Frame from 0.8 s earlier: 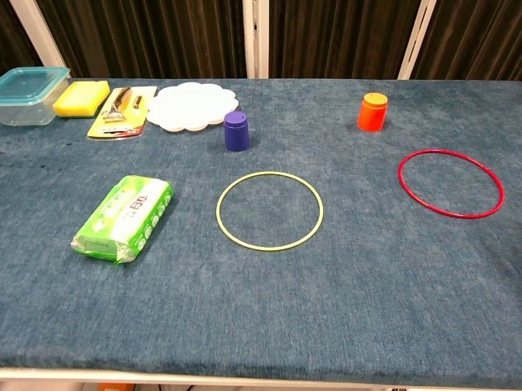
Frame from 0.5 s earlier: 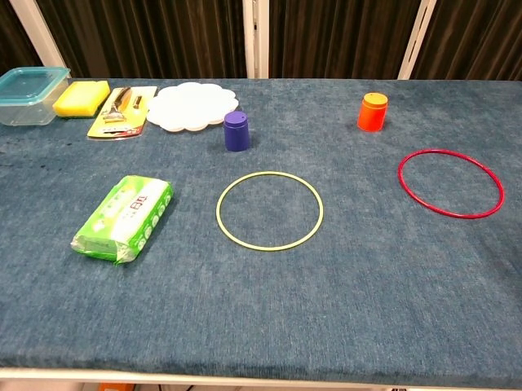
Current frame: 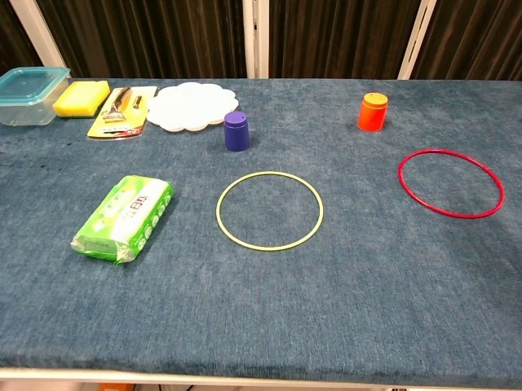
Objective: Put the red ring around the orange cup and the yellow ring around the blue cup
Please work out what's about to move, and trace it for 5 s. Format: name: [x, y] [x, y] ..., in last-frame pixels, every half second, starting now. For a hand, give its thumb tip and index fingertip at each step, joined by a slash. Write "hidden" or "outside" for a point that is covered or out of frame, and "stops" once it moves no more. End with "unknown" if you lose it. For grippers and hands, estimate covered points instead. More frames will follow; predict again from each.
red ring: [451, 183] [451, 183] [447, 184] [456, 161] [460, 107] [396, 98] [356, 119] [350, 129] stops
yellow ring: [270, 211] [270, 211] [270, 211] [270, 211] [270, 211] [270, 211] [270, 211] [270, 211] [270, 211] [274, 201] [279, 174]
five-fingered robot hand: outside outside [476, 221]/[472, 212] [494, 195]/[491, 189] [499, 138]/[496, 131] [438, 118]/[431, 101] [407, 145]/[383, 105] [371, 199]/[343, 167] [334, 225]/[319, 214] [323, 225]/[316, 220] [323, 204]/[318, 200]

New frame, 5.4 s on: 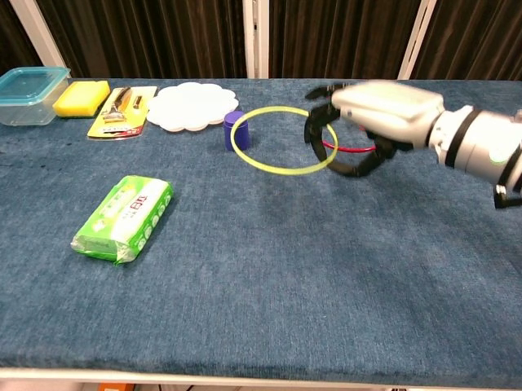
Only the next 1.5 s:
yellow ring: [284, 140] [260, 112] [246, 137] [249, 146]
five-fingered robot hand: [329, 164]/[323, 160] [299, 132]/[290, 120] [301, 150]/[274, 106] [359, 128]/[328, 62]

